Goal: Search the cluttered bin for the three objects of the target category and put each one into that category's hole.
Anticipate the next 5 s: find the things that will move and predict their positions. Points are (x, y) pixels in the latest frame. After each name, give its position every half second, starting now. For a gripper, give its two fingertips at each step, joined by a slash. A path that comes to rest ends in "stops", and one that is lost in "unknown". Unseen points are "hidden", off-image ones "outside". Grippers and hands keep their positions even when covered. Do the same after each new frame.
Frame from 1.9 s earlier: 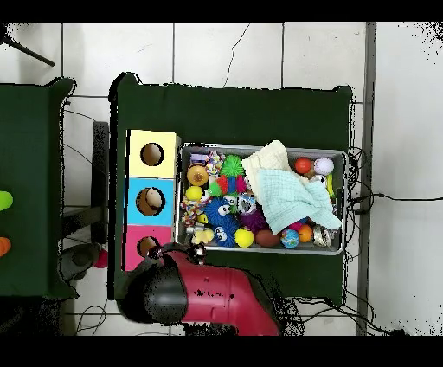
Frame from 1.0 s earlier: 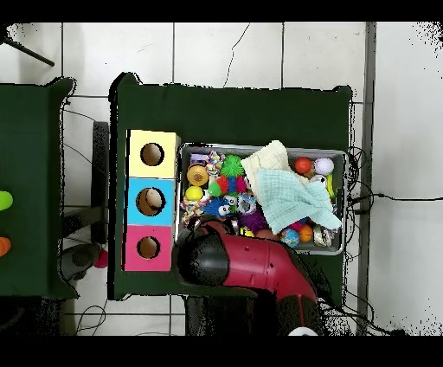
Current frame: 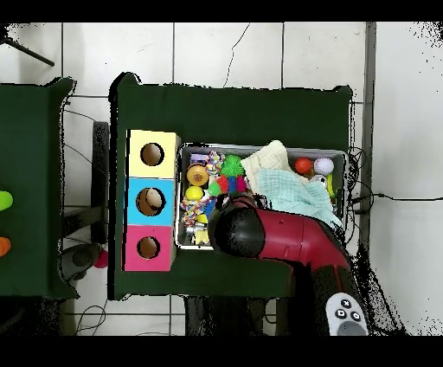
gripper: (237, 195)/(252, 195) (241, 185)/(256, 185) (246, 172)/(262, 172) (252, 159)/(268, 159) (243, 164)/(258, 163) (216, 178)/(231, 176) (212, 189)/(227, 186) (219, 194)/(233, 192) (217, 204)/(231, 202) (209, 212)/(222, 211) (209, 224)/(223, 223)

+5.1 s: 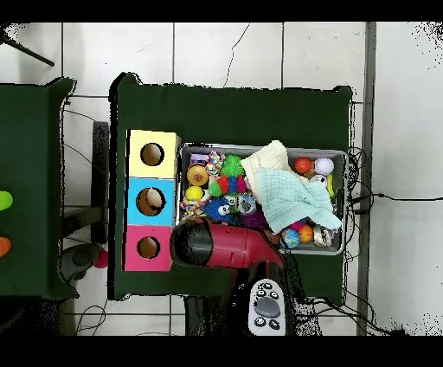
gripper: (209, 224)/(223, 224) (208, 228)/(222, 227) (203, 235)/(217, 236) (196, 243)/(209, 245) (196, 237)/(209, 239) (196, 233)/(209, 235) (195, 234)/(208, 237) (193, 236)/(206, 238) (194, 238)/(207, 240) (197, 239)/(210, 241) (207, 241)/(207, 241)

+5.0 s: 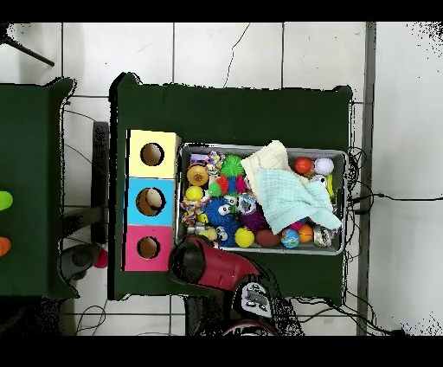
yellow plush duck: (207, 236) (207, 236) (204, 240) (200, 233) (188, 231) (171, 230) (154, 235) (142, 249) (135, 264) (135, 269) (136, 270)
gripper: (207, 241)/(207, 241) (207, 241)/(207, 241) (202, 247)/(202, 247) (199, 237)/(199, 237) (186, 229)/(187, 229) (163, 231)/(163, 231) (151, 234)/(151, 234) (138, 250)/(138, 250) (130, 270)/(130, 270) (124, 275)/(137, 275) (123, 277)/(138, 276)

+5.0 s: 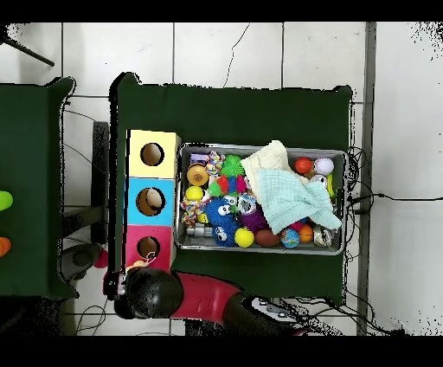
yellow plush duck: (136, 270) (138, 270) (141, 269) (142, 269) (143, 268) (143, 268) (145, 263) (147, 255) (147, 252) stops
gripper: (123, 277)/(138, 276) (125, 276)/(140, 275) (129, 276)/(144, 274) (133, 275)/(146, 273) (141, 272)/(143, 272) (142, 272)/(143, 272) (143, 267)/(144, 267) (144, 260)/(146, 259) (145, 256)/(146, 256) stops

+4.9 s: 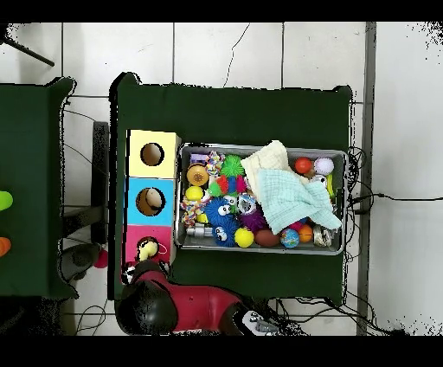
gripper: (145, 255)/(146, 255) (138, 256)/(153, 254) (139, 255)/(154, 253) (142, 251)/(157, 250) (141, 245)/(157, 243) (142, 236)/(157, 235) (144, 235)/(160, 234) (154, 234)/(154, 234) (157, 234)/(157, 234) (156, 239)/(156, 239) (156, 241)/(156, 241)

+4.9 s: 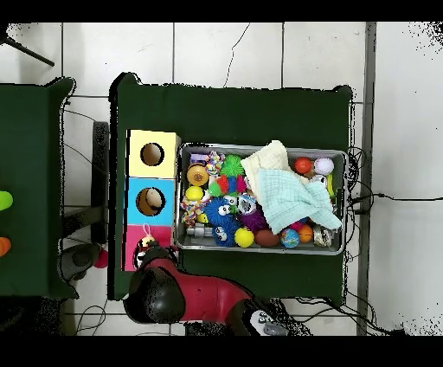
gripper: (156, 240)/(156, 240) (155, 241)/(155, 241) (156, 244)/(156, 244) (160, 242)/(160, 242) (160, 240)/(160, 240) (160, 240)/(160, 240) (160, 241)/(160, 241) (159, 253)/(159, 253) (156, 250)/(156, 250) (156, 245)/(156, 245) (157, 245)/(157, 245)

